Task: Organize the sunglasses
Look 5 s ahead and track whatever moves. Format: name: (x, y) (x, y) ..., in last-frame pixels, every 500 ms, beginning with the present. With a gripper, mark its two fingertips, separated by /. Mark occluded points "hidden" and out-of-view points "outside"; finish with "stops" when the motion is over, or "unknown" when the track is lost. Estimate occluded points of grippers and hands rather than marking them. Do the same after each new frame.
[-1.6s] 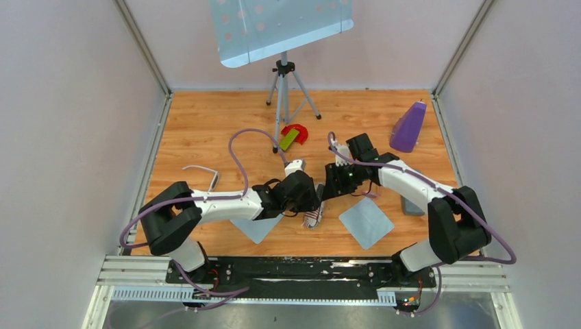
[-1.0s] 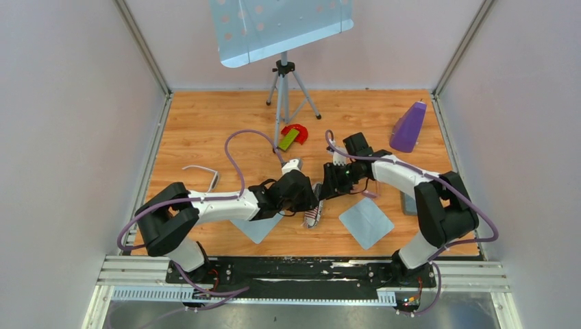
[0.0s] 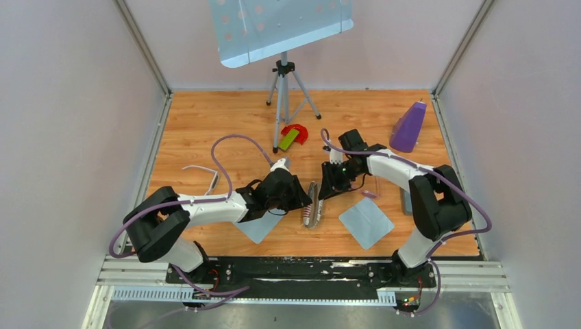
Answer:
patterned glasses case: (312, 205) (312, 206) (312, 206) (314, 196) (306, 177) (296, 168) stops
robot's left gripper: (303, 202)/(309, 201) (294, 205)/(300, 203) (292, 202)/(300, 202) (299, 197)/(299, 197) (296, 167)/(296, 167) (282, 161)/(282, 161) (295, 162)/(295, 162) (295, 168)/(296, 171) (295, 165)/(297, 173) (258, 138)/(286, 150) (244, 189)/(268, 193)
robot's right gripper: (321, 198)/(325, 198) (329, 204)/(333, 203) (324, 202)/(334, 200) (341, 186)/(352, 180) (350, 190)/(361, 182) (354, 193)/(366, 185) (357, 191)/(369, 183) (357, 191)/(370, 183) (358, 190)/(371, 183) (354, 191)/(362, 182) (324, 198)/(327, 191)

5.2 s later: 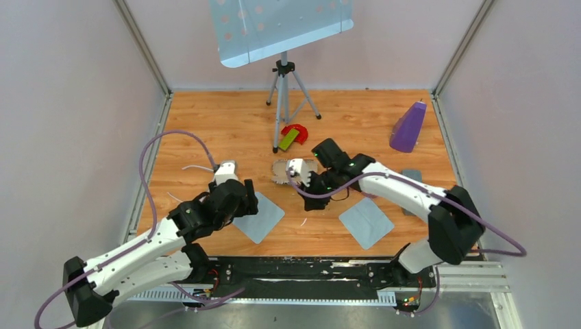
light blue cleaning cloth: (257, 217) (257, 217) (257, 217) (269, 217) (277, 219) stops
robot's left gripper: (234, 200)/(256, 199) (226, 215)/(246, 207) (222, 210)/(240, 200) (224, 207)/(242, 200) (241, 201)/(255, 199) (249, 201)/(258, 200) (250, 203)/(260, 203) (247, 206)/(256, 206) (255, 201)/(260, 201) stops
robot's right gripper: (306, 209)/(307, 201) (277, 213)/(277, 208) (276, 212)/(277, 207) (291, 222)/(292, 217) (304, 235)/(305, 229) (303, 207)/(309, 196) (297, 201)/(302, 192) (292, 201)/(296, 194) (288, 200)/(291, 195) stops

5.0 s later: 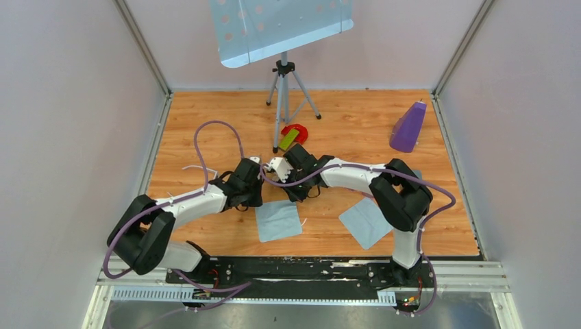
robot's left gripper: (257, 202)/(261, 202) (254, 206)/(260, 207) (257, 206)/(257, 206) (253, 209)/(253, 209) (254, 208)/(254, 208) (255, 203)/(255, 203) (254, 204)/(254, 204) (260, 208)/(260, 208) (260, 218)/(260, 218) (261, 222)/(261, 222) (261, 225)/(261, 225)
robot's right gripper: (291, 200)/(291, 200) (291, 200)/(291, 200) (291, 201)/(291, 201) (292, 204)/(292, 204) (293, 201)/(293, 201) (292, 198)/(292, 198) (288, 193)/(288, 193) (291, 202)/(291, 202) (294, 211)/(294, 211) (294, 217)/(294, 217) (294, 219)/(294, 219)

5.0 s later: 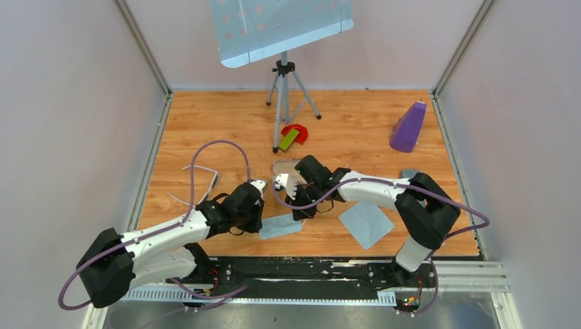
robot's left gripper: (261, 225)/(261, 225) (263, 228)/(263, 228) (261, 229)/(265, 230) (261, 220)/(270, 224) (259, 213)/(268, 215) (254, 214)/(263, 215) (257, 218)/(262, 219) (257, 218)/(262, 219) (258, 219)/(261, 219) (259, 219)/(259, 219) (263, 209)/(263, 209)
robot's right gripper: (294, 219)/(294, 219) (294, 223)/(294, 223) (296, 225)/(296, 225) (296, 222)/(296, 218) (298, 212)/(299, 209) (296, 208)/(296, 203) (297, 213)/(297, 208) (297, 216)/(297, 212) (295, 215)/(295, 214) (297, 215)/(297, 215) (297, 210)/(297, 210)

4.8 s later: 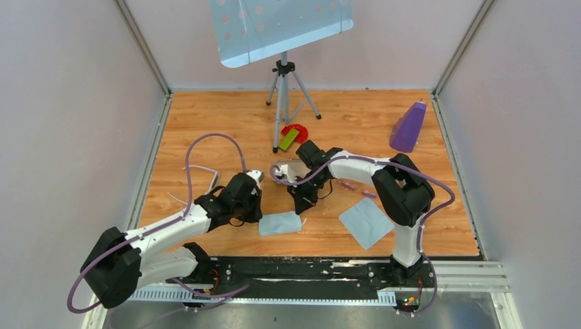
light blue cleaning cloth: (280, 224) (287, 204) (295, 183) (299, 167) (297, 166) (297, 171) (298, 180) stops
robot's left gripper: (261, 215)/(261, 215) (270, 196)/(270, 196) (282, 176)/(282, 176) (287, 162)/(287, 162) (285, 154)/(285, 154) (281, 167)/(281, 167) stops
robot's right gripper: (296, 213)/(296, 213) (304, 199)/(304, 199) (310, 177)/(310, 177) (315, 162)/(315, 162) (313, 162)/(313, 162) (313, 173)/(313, 173) (312, 175)/(312, 175) (310, 171)/(310, 171) stops

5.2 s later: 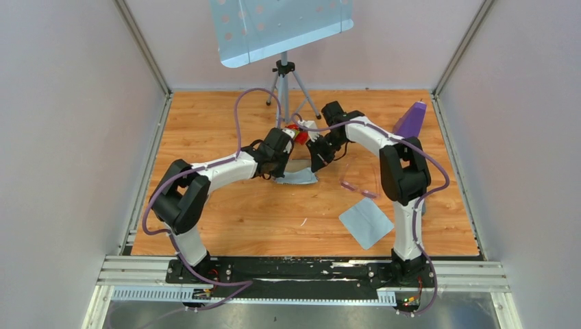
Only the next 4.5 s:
robot's left gripper: (280, 171)/(280, 171) (280, 171)/(280, 171) (279, 171)/(279, 171) (276, 169)/(279, 171) (272, 154)/(282, 157) (283, 138)/(294, 143) (279, 143)/(289, 152) (288, 156)/(296, 165) (288, 163)/(290, 164) (287, 165)/(288, 166)
robot's right gripper: (313, 170)/(313, 170) (312, 169)/(312, 169) (314, 174)/(314, 174) (314, 172)/(315, 171) (319, 175)/(321, 173) (334, 185)/(335, 181) (331, 185)/(333, 181) (329, 184)/(331, 180) (325, 189)/(327, 185) (324, 189)/(326, 185)

